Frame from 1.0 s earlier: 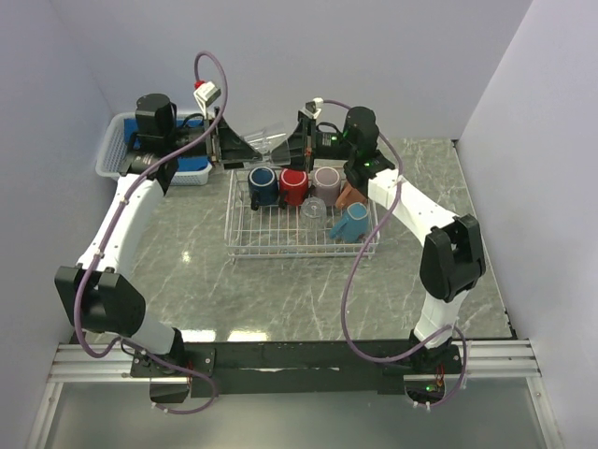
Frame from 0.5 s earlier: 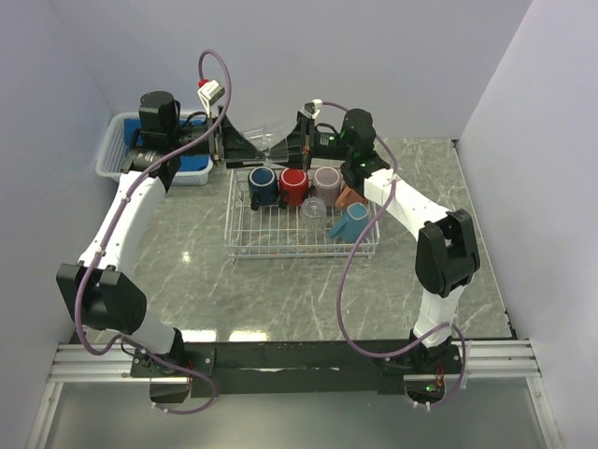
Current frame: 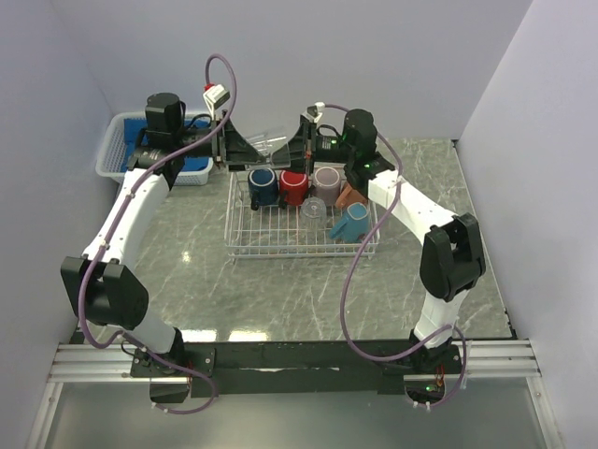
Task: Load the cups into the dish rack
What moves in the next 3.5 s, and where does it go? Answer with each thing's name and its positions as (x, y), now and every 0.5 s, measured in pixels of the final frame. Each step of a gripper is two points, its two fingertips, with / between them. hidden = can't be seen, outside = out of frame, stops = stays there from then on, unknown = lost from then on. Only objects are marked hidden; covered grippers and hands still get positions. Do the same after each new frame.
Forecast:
clear glass cup: (266, 147) (217, 122) (264, 197) (262, 201) hidden hidden hidden (265, 216)
robot's left gripper: (264, 165)/(265, 159) (226, 134)/(229, 131) (243, 198)/(258, 212) (244, 211)/(259, 228) (250, 215)/(264, 232) (254, 214)/(268, 230) (251, 210)/(270, 231) (237, 146)/(265, 166)
robot's right gripper: (266, 163)/(266, 164) (288, 165)/(293, 182) (330, 166)/(335, 180) (334, 180)/(340, 193) (338, 183)/(344, 197) (340, 184)/(346, 198) (340, 187)/(347, 201) (345, 188)/(365, 199)

